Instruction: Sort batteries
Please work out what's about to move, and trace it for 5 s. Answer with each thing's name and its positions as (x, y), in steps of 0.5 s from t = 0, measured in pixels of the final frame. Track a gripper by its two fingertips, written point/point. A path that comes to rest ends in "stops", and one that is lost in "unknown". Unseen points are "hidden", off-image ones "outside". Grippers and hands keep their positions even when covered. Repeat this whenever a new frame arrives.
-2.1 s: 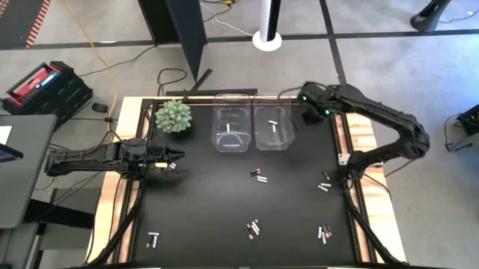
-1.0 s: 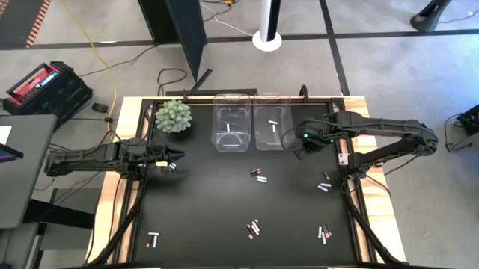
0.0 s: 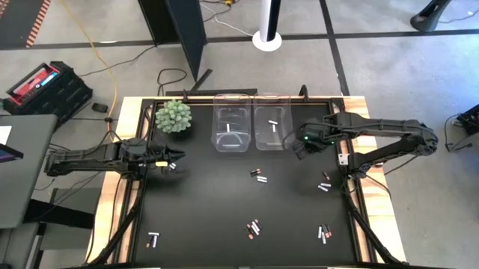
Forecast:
black and copper battery: (326, 176) (326, 176) (326, 176) (326, 176) (326, 176) (326, 176) (326, 176) (326, 176) (318, 173) (312, 170) hidden
right gripper: (305, 149)/(311, 155) (311, 159)/(317, 165) (311, 164)/(318, 167) (316, 172)/(324, 169) (318, 174)/(327, 171) (319, 174)/(328, 171) (321, 177)/(329, 173) (323, 178)/(328, 175) (316, 174)/(320, 171) (301, 171)/(306, 168) (275, 162)/(278, 161)

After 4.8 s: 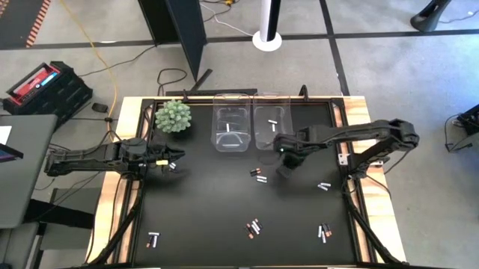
right gripper: (289, 169)/(293, 167) (263, 143)/(265, 141) (250, 130)/(252, 127) (242, 129)/(244, 126) (235, 129)/(236, 125) (232, 129)/(233, 124) (234, 126)/(237, 119) (242, 114)/(246, 109) (282, 137)/(282, 131) (316, 159)/(313, 152) (325, 172)/(324, 165)

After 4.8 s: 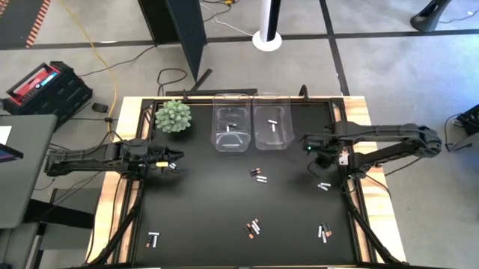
silver battery: (326, 185) (326, 185) (326, 185) (326, 185) (326, 185) (325, 185) (325, 185) (316, 182) hidden hidden hidden
right gripper: (324, 168)/(322, 161) (326, 178)/(326, 172) (325, 187)/(327, 180) (323, 188)/(326, 182) (323, 188)/(326, 182) (323, 188)/(324, 183) (322, 187)/(323, 183) (314, 184)/(315, 180) (305, 175)/(305, 171) (288, 145)/(288, 142) (276, 125)/(277, 122)

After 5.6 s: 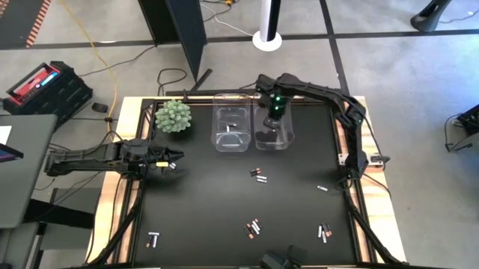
right gripper: (272, 128)/(274, 125) (269, 131)/(271, 127) (268, 133)/(272, 126) (267, 129)/(271, 123) (277, 124)/(280, 118) (292, 138)/(293, 131) (300, 156)/(302, 149) (309, 174)/(311, 168) (316, 186)/(319, 180) (319, 191)/(322, 184) (321, 192)/(324, 186)

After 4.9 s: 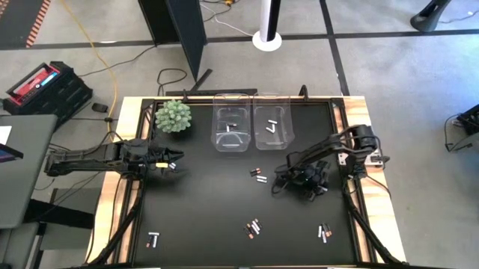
silver battery: (323, 188) (323, 188) hidden hidden hidden hidden hidden hidden hidden hidden (272, 125)
right gripper: (320, 192)/(324, 185) (322, 191)/(324, 186) (319, 186)/(321, 182) (306, 164)/(307, 160) (292, 142)/(293, 139) (282, 129)/(283, 125) (277, 128)/(278, 124) (272, 127)/(273, 123) (271, 128)/(273, 122) (273, 126)/(275, 119) (283, 113)/(286, 106)

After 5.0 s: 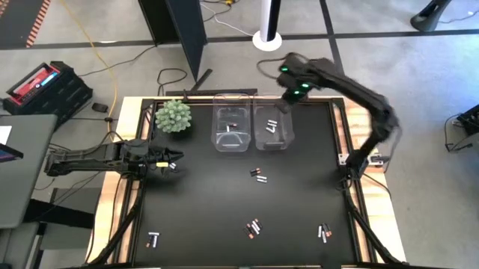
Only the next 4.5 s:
left gripper: (184, 155)/(183, 153) (184, 155)/(183, 153) (185, 158)/(184, 155) (185, 159)/(185, 155) (186, 159)/(186, 156) (182, 163)/(183, 159) (174, 168)/(177, 162) (169, 168)/(173, 163) (167, 171)/(173, 165) (167, 173)/(173, 168)
right gripper: (283, 113)/(286, 106) (303, 147)/(302, 140) (303, 173)/(302, 166) (301, 179)/(299, 172) (298, 185)/(295, 179) (296, 188)/(293, 182) stops

